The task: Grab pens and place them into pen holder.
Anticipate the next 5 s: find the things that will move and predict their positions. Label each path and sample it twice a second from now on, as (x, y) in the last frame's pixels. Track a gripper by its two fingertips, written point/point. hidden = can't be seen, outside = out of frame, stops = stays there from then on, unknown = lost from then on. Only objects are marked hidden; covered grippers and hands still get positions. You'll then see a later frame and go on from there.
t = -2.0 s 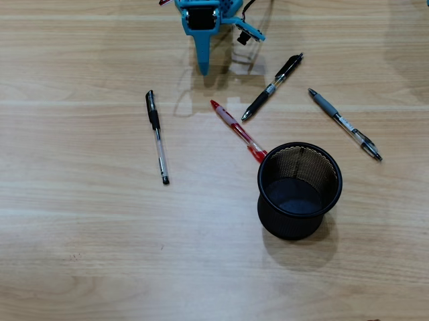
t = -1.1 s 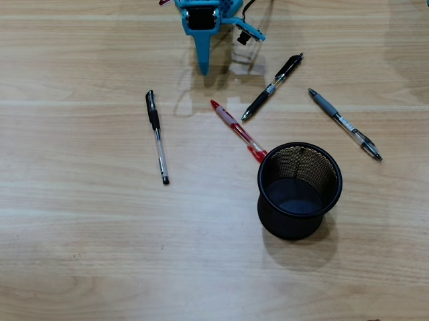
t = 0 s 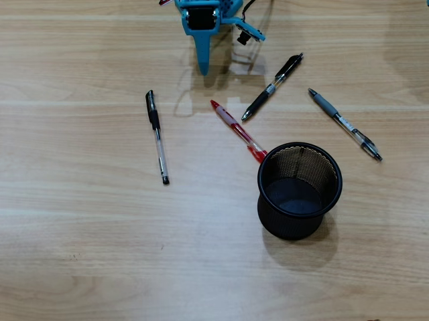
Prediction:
clear pen with black cap: (158, 137) (158, 137) (158, 137) (158, 137) (158, 137) (158, 137) (158, 137) (158, 137) (158, 137) hidden (149, 94)
blue robot gripper: (204, 76)/(205, 73) (204, 76)/(205, 73) (200, 58)/(201, 57) (193, 59)/(195, 58) (169, 71)/(175, 68) (150, 86)/(165, 82) (141, 107)/(170, 99) (143, 132)/(173, 121) (149, 143)/(173, 133) (155, 140)/(168, 135) (145, 102)/(158, 100)

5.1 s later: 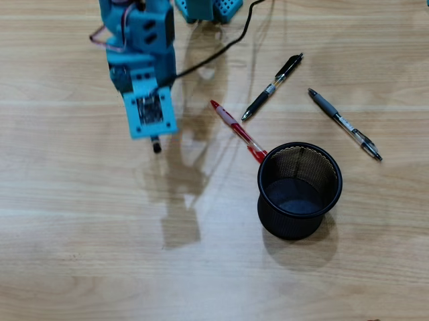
clear pen with black cap: (149, 94) (147, 41) (260, 35) (353, 68) (349, 125) (323, 164) (296, 202) (303, 199) stops
blue robot gripper: (142, 93)/(156, 91) (138, 44)/(152, 44) (254, 37)/(269, 31) (351, 71)/(367, 65) (344, 130)/(361, 124) (317, 159)/(342, 153) (291, 189)/(322, 183) (245, 83)/(259, 81) (234, 38)/(241, 38) (242, 65)/(249, 64) (247, 112)/(253, 110)

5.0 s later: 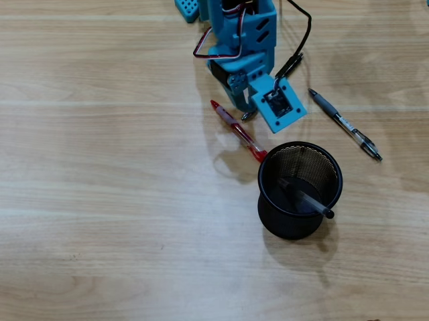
red pen: (241, 134) (241, 134) (241, 134) (241, 134) (241, 134) (241, 134) (238, 132) (226, 111) (245, 85) (308, 96) (341, 134)
blue robot gripper: (247, 112)/(253, 110) (247, 114)/(253, 111) (223, 126)/(251, 112) (213, 121)/(241, 106) (208, 123)/(236, 108) (208, 128)/(235, 112) (217, 118)/(228, 110) (205, 96)/(216, 88) (222, 81)/(234, 74) (278, 106)/(292, 99) (314, 147)/(328, 140)

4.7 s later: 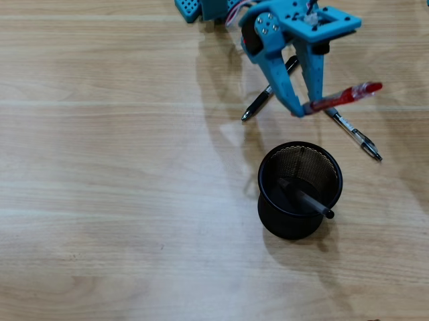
clear pen with black cap: (306, 198) (306, 198) (306, 198) (284, 192) (276, 189) stops
red pen: (333, 100) (347, 156) (351, 167) (307, 188) (290, 195) stops
blue robot gripper: (300, 116)/(316, 109) (322, 169)/(337, 160) (327, 181)/(341, 172) (318, 186)/(337, 177) (308, 161)/(322, 157) (282, 96)/(290, 95) (271, 49)/(278, 49) (273, 46)/(281, 47) (273, 59)/(281, 61) (265, 65)/(281, 70) (254, 68)/(281, 79)

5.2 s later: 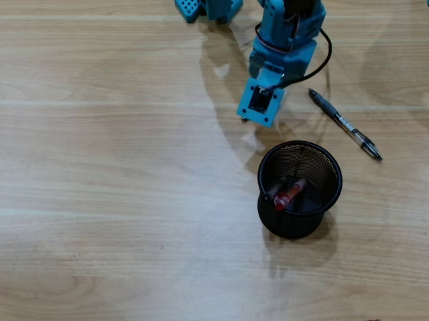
black retractable pen: (272, 87) hidden hidden (287, 94) (287, 94) (283, 72) (279, 54) (276, 74) (305, 46) (320, 104) (320, 161)
blue robot gripper: (254, 76)/(283, 86) (251, 84)/(281, 97) (253, 87)/(282, 105) (270, 102)/(281, 108) (270, 102)/(281, 108) (267, 84)/(279, 89) (265, 69)/(278, 72) (271, 83)/(288, 79) (300, 36)/(321, 29) (322, 102)/(339, 94) (323, 165)/(339, 158)

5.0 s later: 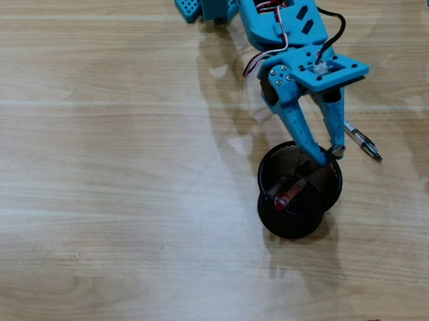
black retractable pen: (320, 161) (300, 201) stops
pen with gray grip: (345, 124) (345, 124) (345, 124) (345, 124) (345, 124) (345, 124) (345, 124) (346, 124) (349, 115) (347, 103) (341, 83)
blue robot gripper: (323, 165)/(339, 158) (312, 170)/(339, 159) (306, 101)/(314, 101) (330, 92)/(337, 91) (354, 83)/(361, 82) (340, 105)/(354, 97) (326, 126)/(351, 109) (337, 135)/(357, 120) (352, 128)/(359, 120) (348, 115)/(355, 106) (342, 97)/(351, 87)

